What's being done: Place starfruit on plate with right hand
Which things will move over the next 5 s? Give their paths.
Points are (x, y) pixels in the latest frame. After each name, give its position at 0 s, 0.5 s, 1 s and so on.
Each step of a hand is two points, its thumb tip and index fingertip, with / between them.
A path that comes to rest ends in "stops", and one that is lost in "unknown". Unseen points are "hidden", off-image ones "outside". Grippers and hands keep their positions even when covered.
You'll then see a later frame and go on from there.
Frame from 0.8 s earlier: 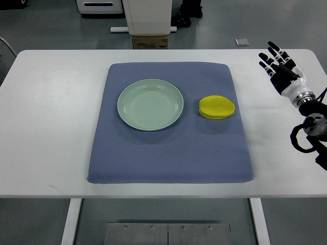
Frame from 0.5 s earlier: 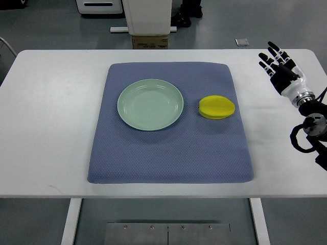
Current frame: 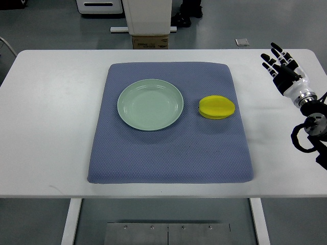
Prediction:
yellow starfruit: (217, 107) (217, 107) (217, 107) (217, 107) (217, 108) (217, 108) (199, 105) (177, 101) (155, 98) (155, 105) (158, 109)
right robot hand: (274, 66)/(263, 64) (262, 65)/(256, 50) (251, 64)/(249, 37) (240, 80)/(238, 51) (229, 100)/(225, 72) (218, 121)/(212, 93) (197, 119)/(194, 93) (175, 112)/(174, 88) (153, 106)/(155, 84) (154, 101)/(153, 77) (172, 74)/(179, 53)

